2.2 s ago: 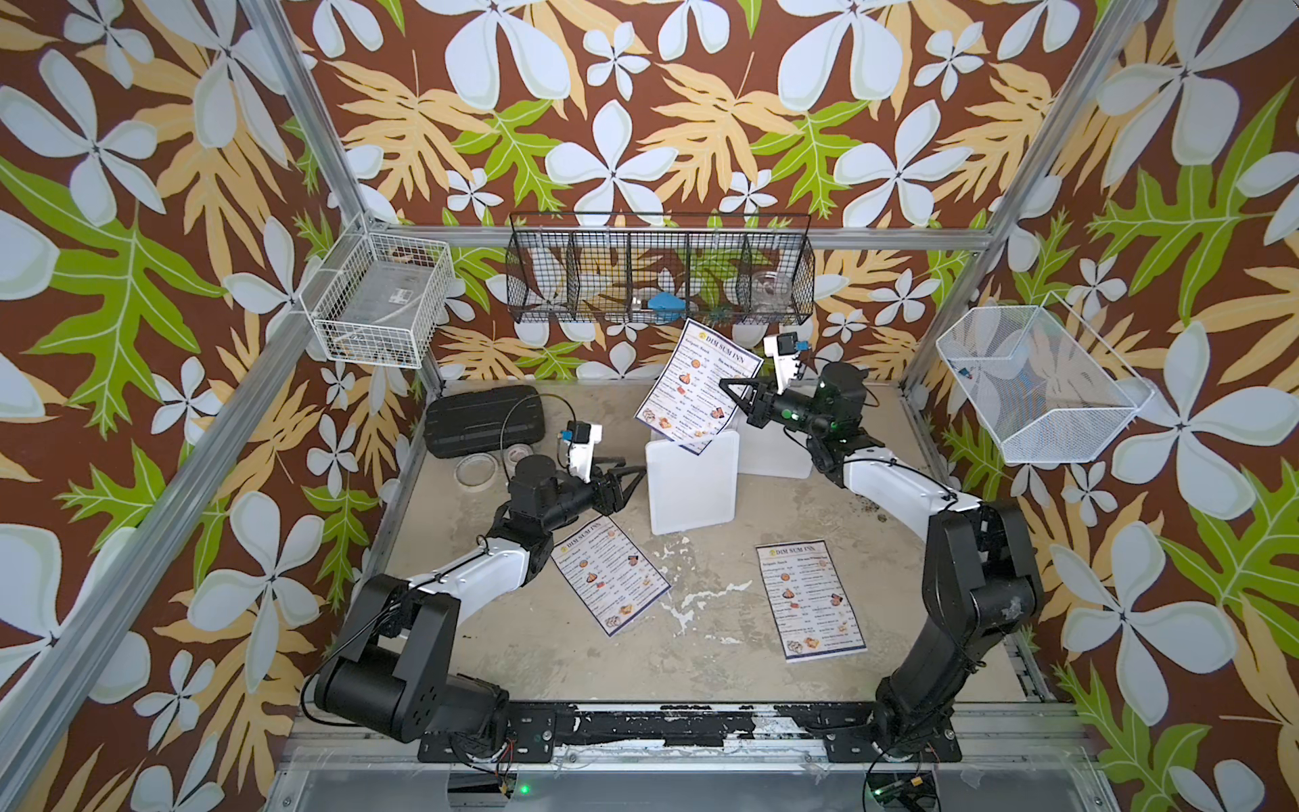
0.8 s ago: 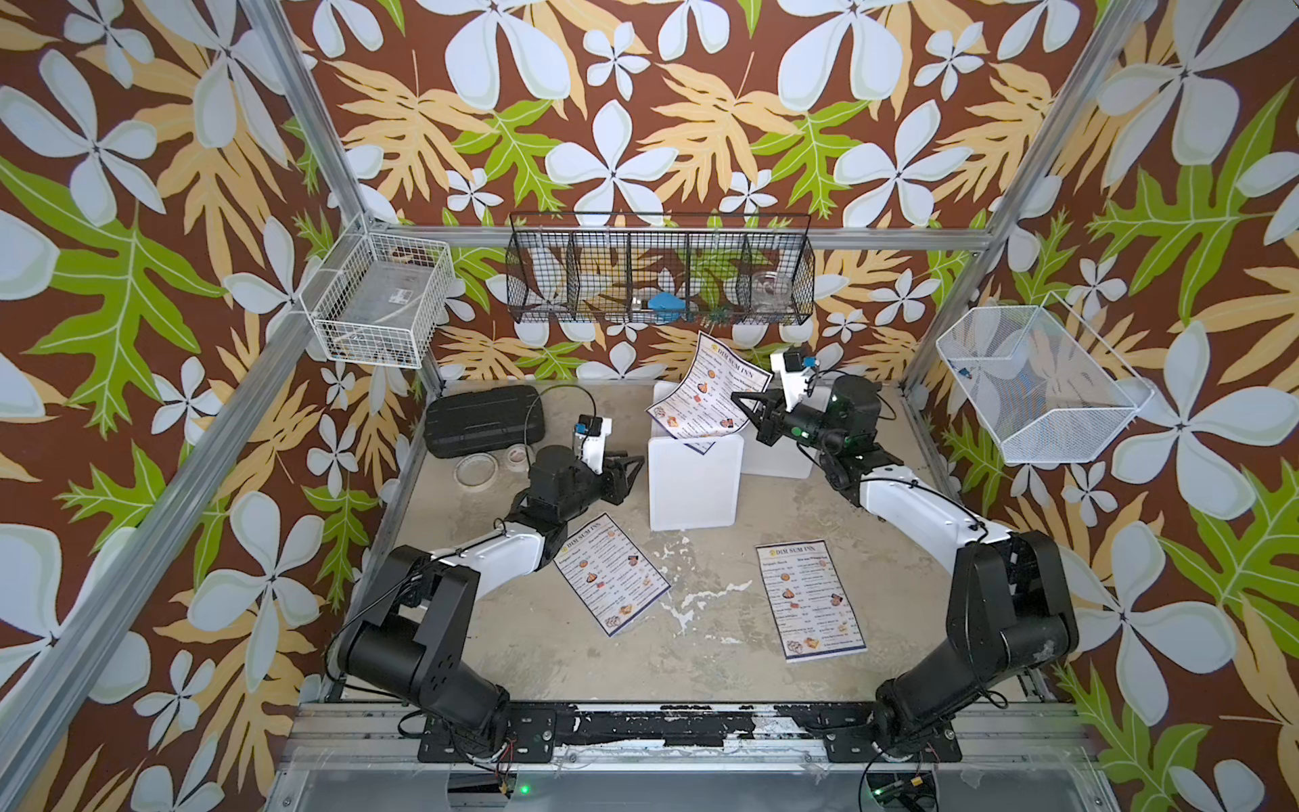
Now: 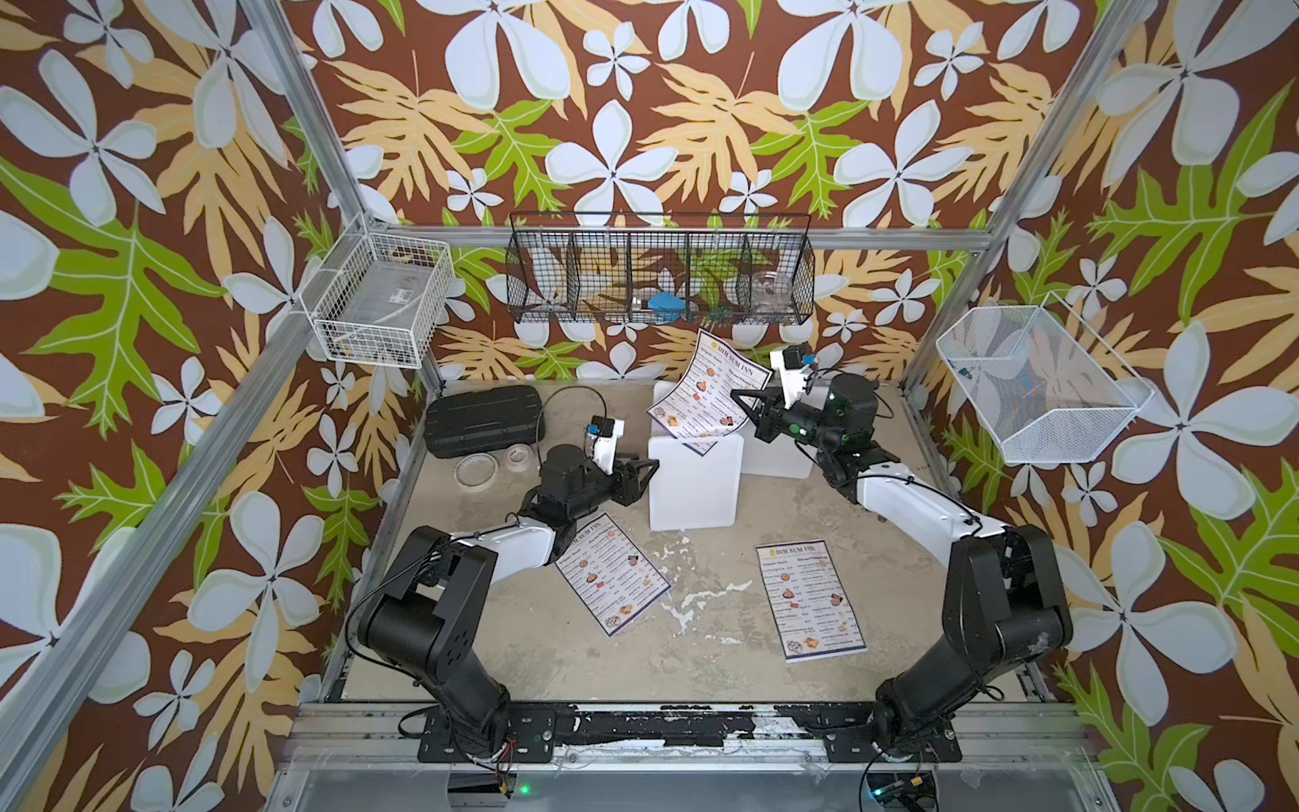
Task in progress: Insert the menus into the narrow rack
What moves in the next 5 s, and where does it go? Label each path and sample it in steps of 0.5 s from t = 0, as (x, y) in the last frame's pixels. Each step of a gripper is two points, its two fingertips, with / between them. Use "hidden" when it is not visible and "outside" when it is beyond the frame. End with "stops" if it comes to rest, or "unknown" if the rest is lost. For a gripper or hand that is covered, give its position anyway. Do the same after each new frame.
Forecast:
dim sum menu sheet: (708, 394) (710, 396) (712, 402) (712, 402) (711, 403) (710, 403) (713, 402) (716, 404) (713, 404) (705, 410) (700, 419)
robot's left gripper: (639, 456)/(658, 463) (632, 449)/(651, 453) (633, 452)/(653, 459) (634, 452)/(653, 459) (634, 452)/(653, 459) (633, 453)/(652, 461) (626, 450)/(646, 458) (624, 450)/(644, 458) (626, 440)/(646, 448) (623, 444)/(643, 453) (601, 480)/(624, 489)
robot's right gripper: (732, 393)/(732, 392) (732, 394)/(733, 393) (729, 402)/(730, 402) (730, 399)/(731, 399) (725, 408)/(731, 400) (725, 397)/(726, 396) (728, 392)/(729, 392) (730, 396)/(731, 395) (723, 393)/(724, 391) (709, 395)/(710, 394) (708, 405)/(711, 401)

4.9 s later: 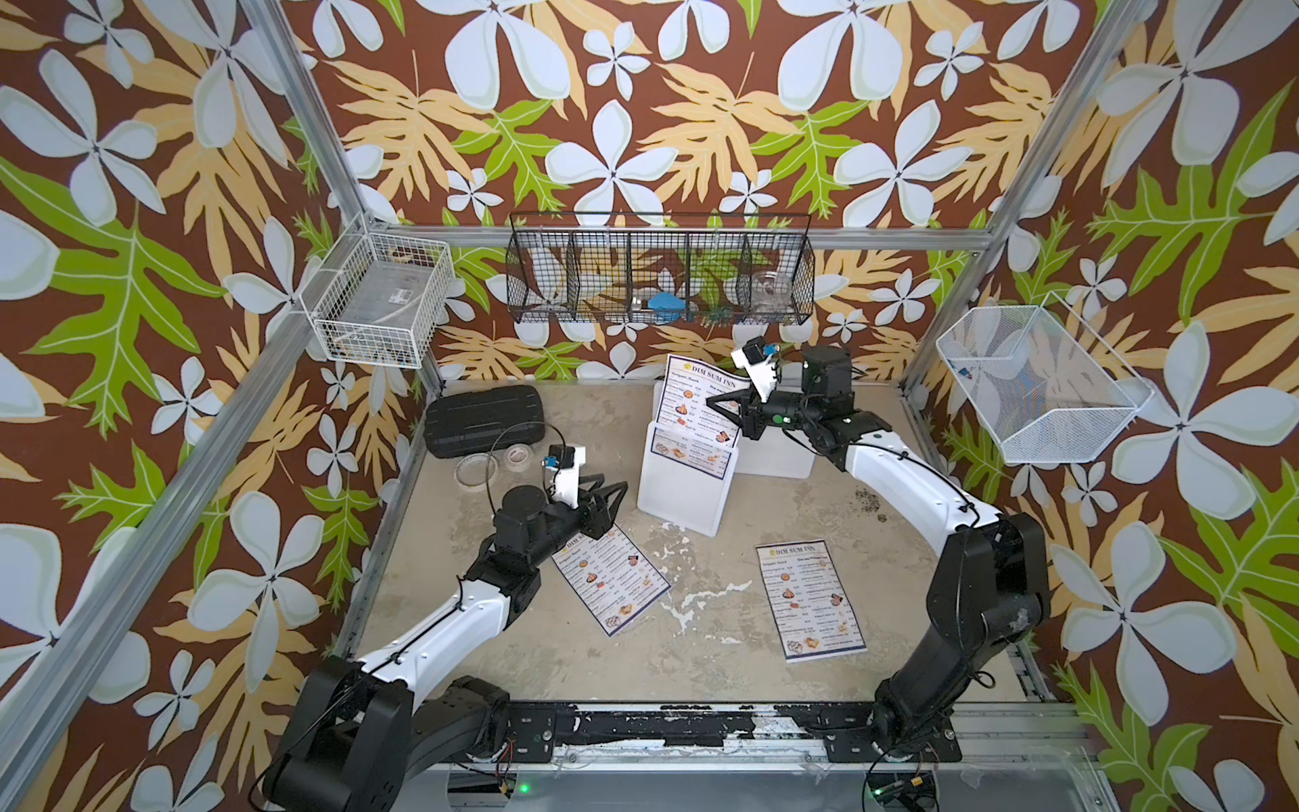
dim sum menu sheet: (700, 418) (698, 424) (694, 434) (694, 438) (694, 441) (692, 447) stops

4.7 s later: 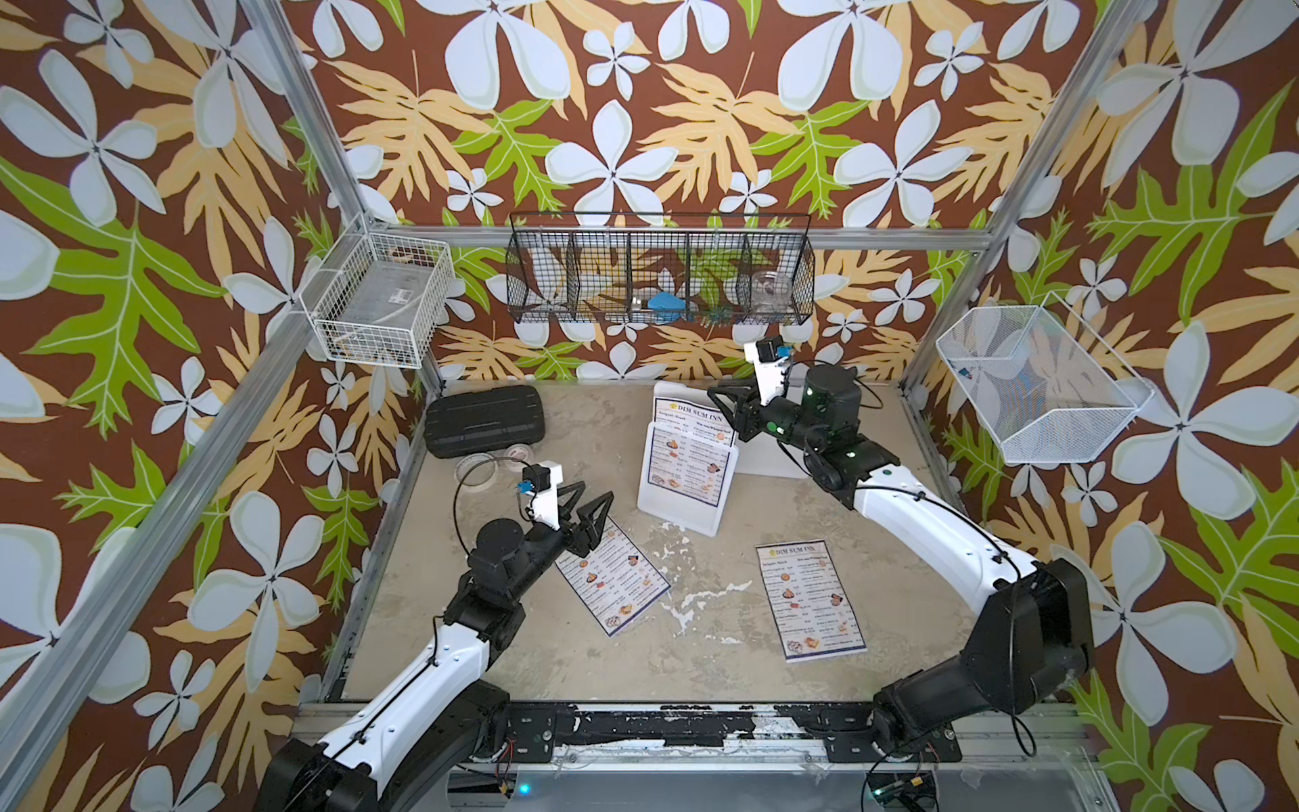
robot's left gripper: (585, 484)/(612, 495) (585, 485)/(612, 495) (585, 486)/(612, 496) (585, 486)/(612, 496) (585, 486)/(612, 496) (585, 486)/(611, 496) (585, 486)/(611, 496) (593, 483)/(620, 494) (616, 458)/(641, 471) (633, 445)/(652, 458) (644, 447)/(660, 459)
robot's right gripper: (708, 391)/(718, 385) (705, 390)/(718, 386) (707, 398)/(719, 395) (714, 393)/(729, 390) (707, 408)/(722, 404) (704, 421)/(719, 417) (702, 426)/(717, 423) (724, 422)/(760, 415) (739, 489)/(780, 480) (712, 487)/(748, 477) (716, 480)/(748, 474)

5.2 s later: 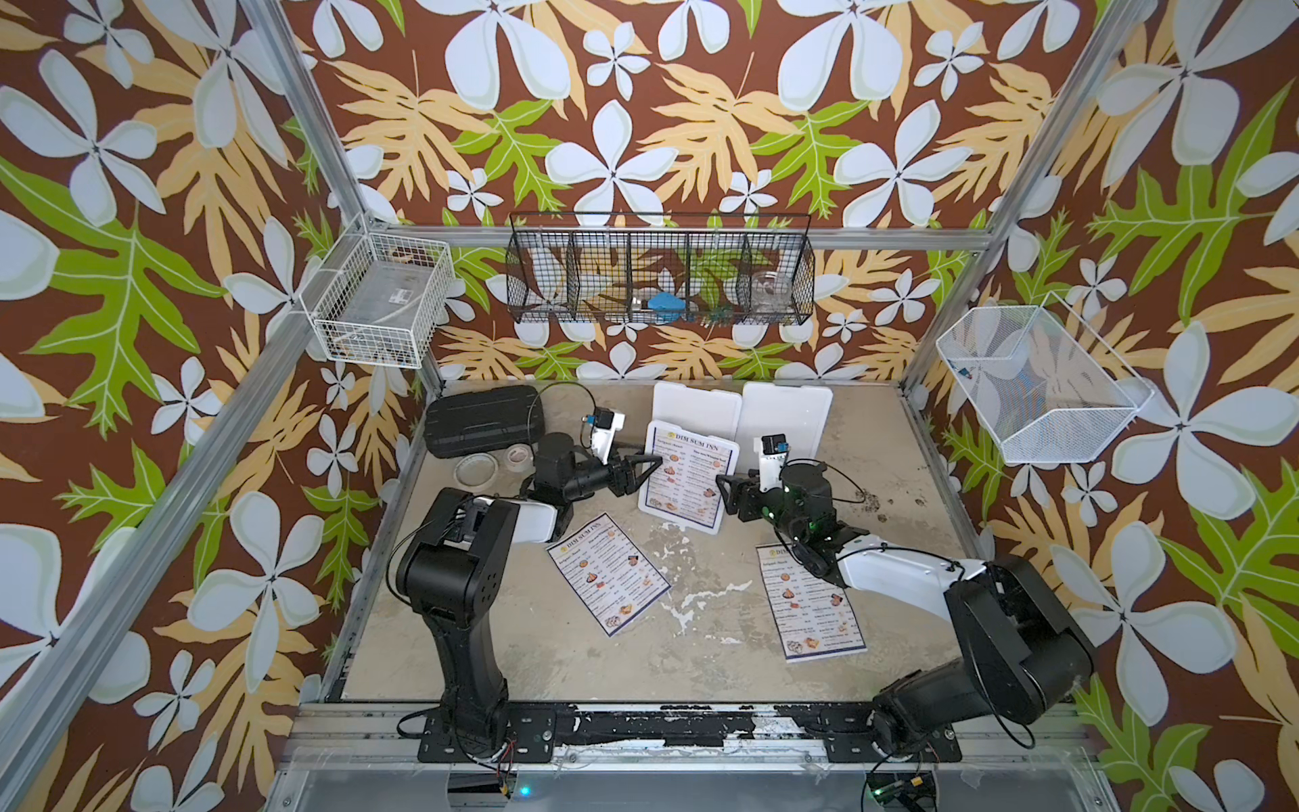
dim sum menu sheet: (688, 475) (690, 477) (668, 479) (646, 470) (625, 459) (607, 447) (592, 445) (583, 444) (578, 442) stops
narrow white rack: (688, 477) (688, 479) (668, 481) (646, 472) (625, 461) (607, 449) (591, 447) (581, 446) (576, 444) stops
robot's left gripper: (647, 448)/(661, 460) (648, 457)/(659, 468) (628, 468)/(642, 477) (606, 467)/(621, 474) (584, 458)/(598, 460) (567, 440)/(583, 437) (556, 449)/(573, 443) (542, 460)/(561, 451) (527, 460)/(547, 447) (524, 459)/(543, 446) (500, 507)/(529, 495)
robot's right gripper: (717, 478)/(748, 473) (698, 478)/(725, 472) (676, 478)/(701, 469) (656, 474)/(680, 464) (633, 463)/(657, 455) (615, 464)/(640, 456) (605, 474)/(630, 466) (611, 497)/(636, 488) (598, 490)/(622, 481) (598, 487)/(624, 478) (669, 480)/(714, 462)

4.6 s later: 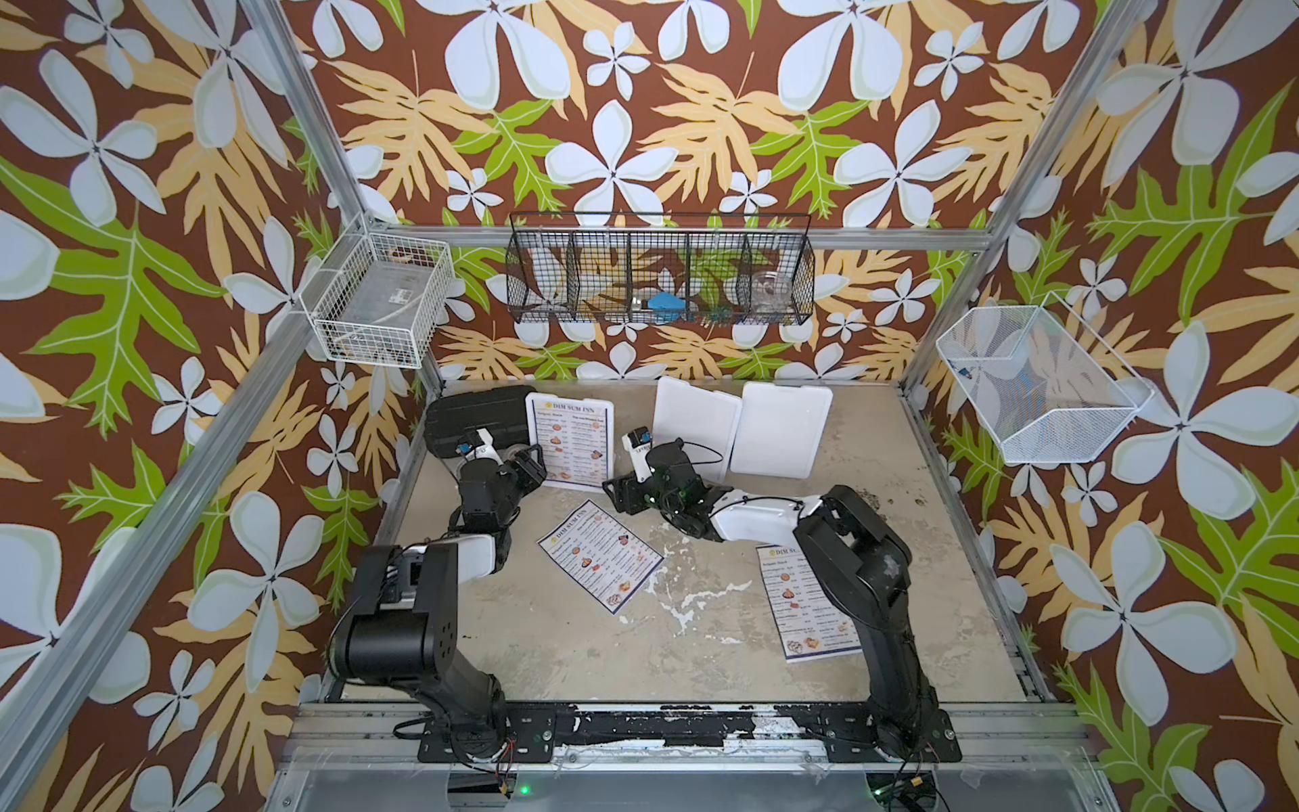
narrow white rack: (696, 428) (696, 428) (696, 428) (696, 428) (696, 428) (696, 428) (691, 430) (688, 451) (686, 478) (684, 504) (688, 505)
robot's left gripper: (520, 460)/(539, 447) (498, 511)/(527, 500) stops
robot's right gripper: (603, 485)/(630, 475) (689, 476)/(737, 461) (738, 464)/(782, 454) (731, 456)/(772, 445) (720, 450)/(756, 440) (707, 438)/(734, 429) (702, 439)/(713, 434) (700, 455)/(705, 451) (701, 488)/(705, 484) (705, 509)/(709, 502) (710, 500)/(719, 490)

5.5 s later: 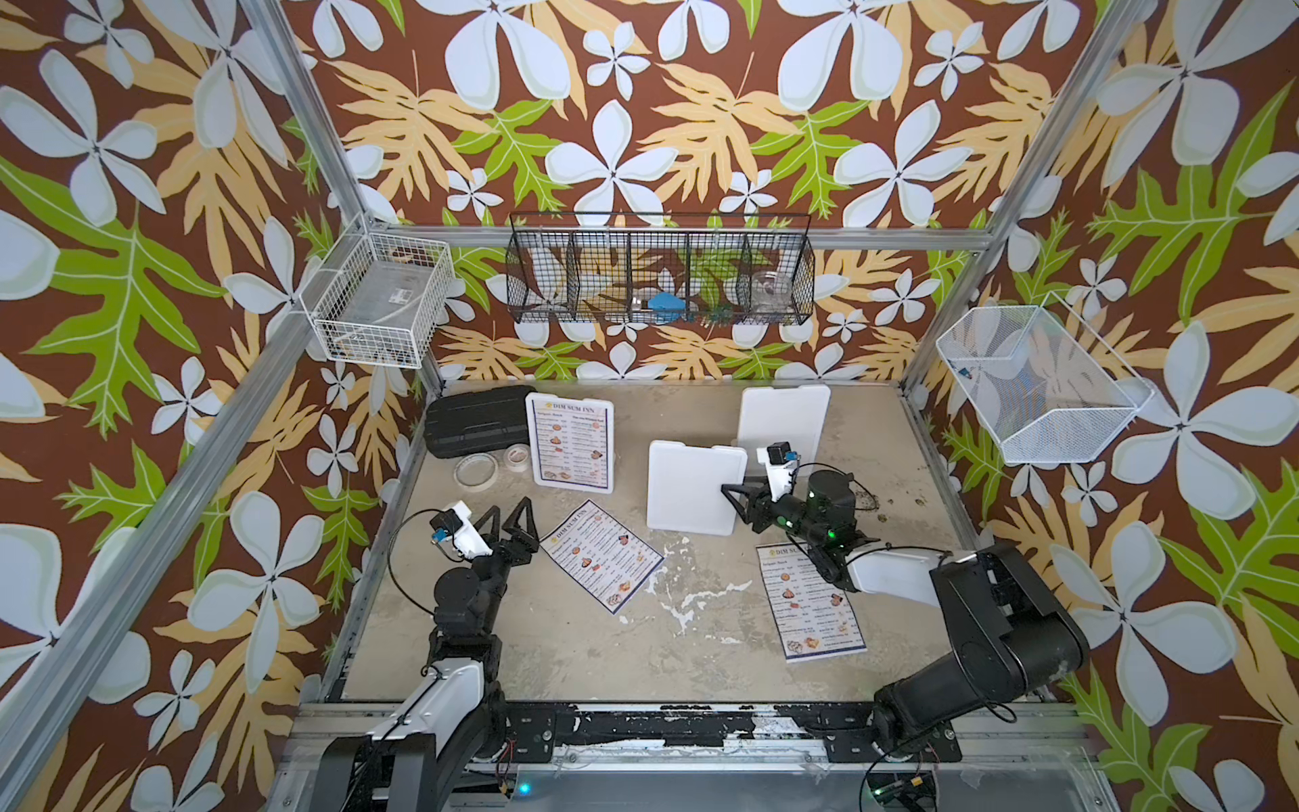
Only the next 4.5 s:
robot's left gripper: (497, 508)/(527, 500) (488, 520)/(515, 489) (511, 564)/(533, 525) (542, 568)/(565, 529) (545, 566)/(568, 528) (549, 559)/(572, 523) (550, 553)/(574, 517) (562, 543)/(563, 542) (569, 530)/(569, 529) (582, 507)/(582, 507)
robot's right gripper: (722, 488)/(735, 480) (717, 489)/(738, 479) (644, 521)/(666, 504) (607, 522)/(628, 506) (601, 538)/(625, 522) (591, 546)/(612, 530) (586, 558)/(602, 545) (586, 560)/(602, 547) (595, 563)/(611, 549) (641, 547)/(664, 523)

